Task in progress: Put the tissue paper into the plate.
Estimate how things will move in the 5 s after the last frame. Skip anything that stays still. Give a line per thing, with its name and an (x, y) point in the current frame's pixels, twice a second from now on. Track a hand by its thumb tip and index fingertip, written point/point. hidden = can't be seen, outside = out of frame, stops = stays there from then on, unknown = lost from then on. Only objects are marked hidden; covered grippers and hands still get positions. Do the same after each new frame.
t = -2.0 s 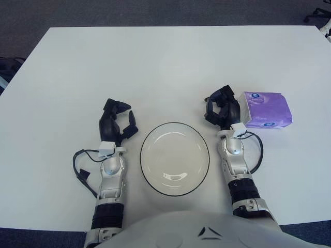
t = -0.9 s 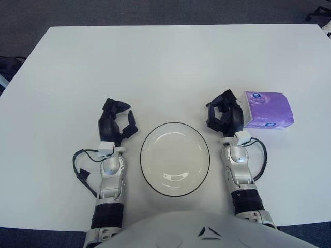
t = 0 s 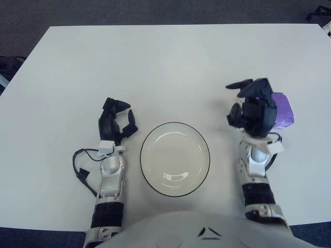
left robot hand: (130, 110)/(130, 106) (129, 108)/(129, 105) (130, 107)/(130, 104) (131, 107)/(131, 104) (131, 106)/(131, 103) (133, 105)/(132, 102) (134, 104)/(134, 101) stops
right robot hand: (237, 103)/(237, 96) (267, 96)/(263, 60) (280, 86)/(282, 39) (303, 65)/(317, 34) (297, 64)/(311, 29) (290, 74)/(295, 36) (310, 78)/(314, 44) (304, 92)/(302, 57) (314, 98)/(301, 57) (299, 102)/(285, 66) (279, 117)/(254, 76)

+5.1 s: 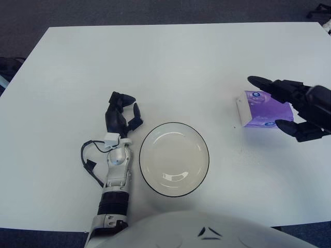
right robot hand: (275, 121)/(248, 78) (271, 128)/(234, 88) (266, 131)/(227, 95) (262, 130)/(225, 94) (260, 126)/(226, 89) (259, 123)/(227, 85) (260, 126)/(229, 87) (261, 129)/(231, 90) (262, 133)/(232, 94) (260, 141)/(230, 102) (255, 141)/(229, 103)

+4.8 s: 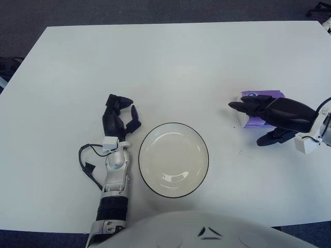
purple tissue pack: (264, 110) (263, 109) (262, 107) (262, 107) (262, 107) (262, 107) (261, 107) (259, 103) (257, 97) (255, 92) (256, 90)
left robot hand: (133, 105)/(133, 102) (132, 106)/(132, 103) (131, 106)/(131, 103) (131, 107)/(131, 104) (131, 107)/(131, 104) (130, 107)/(130, 104) (130, 108)/(130, 105) (130, 109)/(129, 105) (130, 111)/(128, 105) stops
right robot hand: (257, 143)/(229, 104) (251, 139)/(230, 101) (252, 129)/(235, 90) (254, 117)/(241, 75) (254, 109)/(247, 66) (247, 122)/(239, 81) (245, 129)/(234, 89) (241, 126)/(233, 86) (236, 117)/(232, 78) (234, 106)/(234, 73) (236, 96)/(238, 76)

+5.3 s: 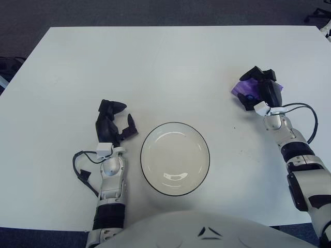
purple tissue pack: (257, 90) (258, 91) (254, 94) (250, 97) (246, 99) stops
right robot hand: (238, 94)/(239, 80) (241, 94)/(242, 83) (239, 97)/(241, 87) (238, 100)/(240, 92) (236, 103)/(239, 96) (241, 100)/(245, 93) (247, 97)/(251, 89) (251, 97)/(254, 90) (251, 97)/(255, 92) (252, 98)/(256, 92) (248, 100)/(248, 89)

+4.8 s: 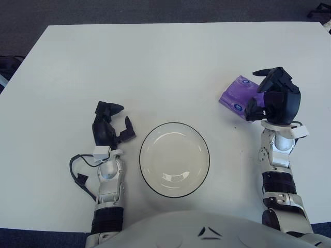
purple tissue pack: (246, 99) (246, 99) (246, 99) (246, 99) (246, 99) (246, 99) (246, 99) (247, 99) (251, 99) (255, 99) (260, 98)
left robot hand: (127, 116)/(124, 107) (127, 116)/(124, 107) (127, 116)/(124, 109) (126, 117)/(124, 109) (126, 117)/(124, 109) (127, 118)/(124, 110) (126, 120)/(124, 112) (125, 122)/(122, 114) (124, 123)/(121, 115) (123, 125)/(120, 117) (122, 126)/(120, 118)
right robot hand: (253, 98)/(257, 92) (239, 102)/(233, 84) (254, 109)/(243, 72) (251, 110)/(240, 72) (247, 111)/(236, 71) (242, 111)/(227, 71) (238, 113)/(220, 73) (236, 114)/(218, 74) (239, 115)/(224, 75) (242, 116)/(229, 77) (246, 115)/(237, 76)

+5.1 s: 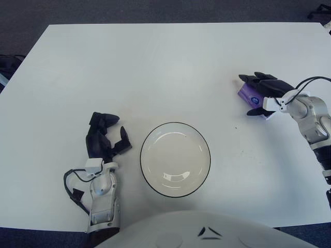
purple tissue pack: (262, 98) (264, 96) (265, 96) (270, 102) (270, 105) (268, 107) stops
right robot hand: (247, 114)/(238, 75) (247, 111)/(242, 73) (244, 105)/(243, 74) (244, 100)/(244, 85) (244, 97)/(245, 90) (242, 95)/(242, 89) (245, 89)/(245, 82) (251, 81)/(253, 73) (268, 80)/(270, 71) (268, 79)/(270, 51) (268, 79)/(270, 49)

